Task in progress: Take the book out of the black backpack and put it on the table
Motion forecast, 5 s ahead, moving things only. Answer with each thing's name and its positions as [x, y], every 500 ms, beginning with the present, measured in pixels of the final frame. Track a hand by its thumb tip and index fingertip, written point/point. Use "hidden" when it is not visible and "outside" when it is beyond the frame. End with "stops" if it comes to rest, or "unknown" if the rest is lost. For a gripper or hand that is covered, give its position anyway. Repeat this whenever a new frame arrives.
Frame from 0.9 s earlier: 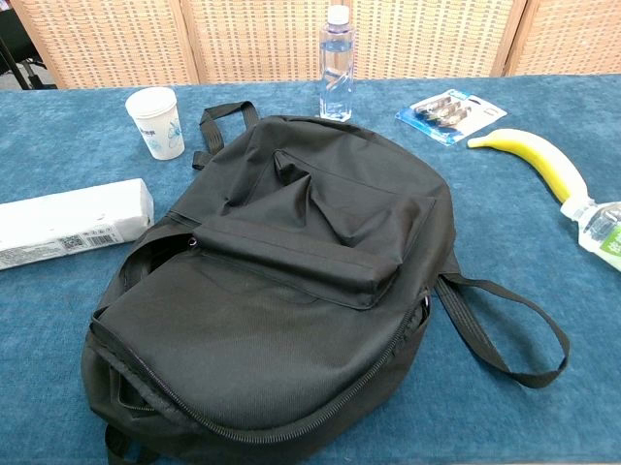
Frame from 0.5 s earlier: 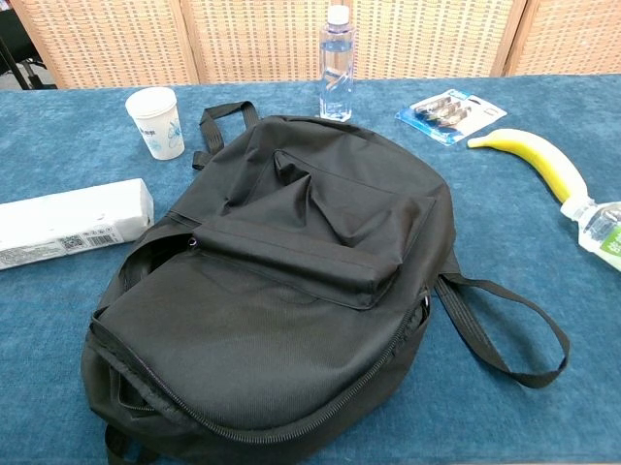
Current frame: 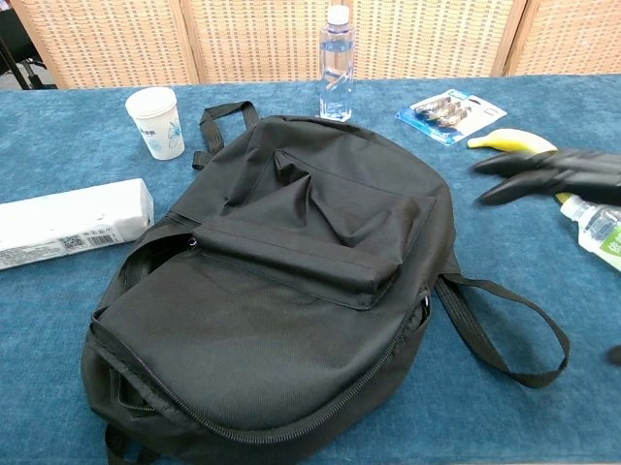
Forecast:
black backpack: [267, 286] [267, 286] [267, 286] [266, 287] [265, 284] [263, 268] [262, 257] [262, 252] [263, 250] [266, 245] [273, 237]
white book with yellow spine: hidden hidden hidden [303, 294] [302, 293] [299, 284] [300, 280] [301, 279] [302, 279] [303, 278] [305, 274]
left robot hand: outside outside outside outside outside [0, 295]/[45, 135] [37, 302]/[113, 160] [111, 333]/[202, 219] [181, 355]/[272, 260] [230, 347]/[306, 272] [265, 324]/[324, 269]
right robot hand: [609, 356]/[478, 201] [488, 414]/[362, 296] [400, 381]/[338, 309] [356, 283]/[370, 265] [327, 206]/[351, 197] [319, 150]/[342, 139] [314, 121]/[337, 114] [307, 109]/[332, 102] [313, 108]/[339, 100] [316, 101]/[341, 93] [323, 89]/[349, 80]

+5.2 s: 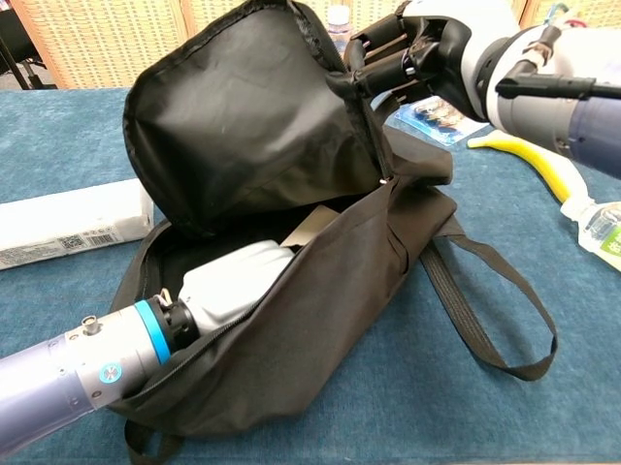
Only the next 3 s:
black backpack: [278, 232] [290, 229] [306, 243] [313, 261] [314, 274] [314, 280] [313, 281]
white book with yellow spine: [307, 271] [298, 265] [266, 211] [175, 85] [38, 38] [8, 155] [12, 197]
left robot hand: [277, 312]/[330, 265] [283, 292]/[328, 254] [243, 200]/[273, 176] [89, 40]/[107, 32] outside [5, 148]/[19, 110] outside
right robot hand: [328, 82]/[354, 74] [373, 78]/[399, 70] [423, 90]/[451, 83] [448, 126]/[476, 119] [449, 168]/[476, 162] [476, 277]/[462, 229] [593, 320]/[514, 201]

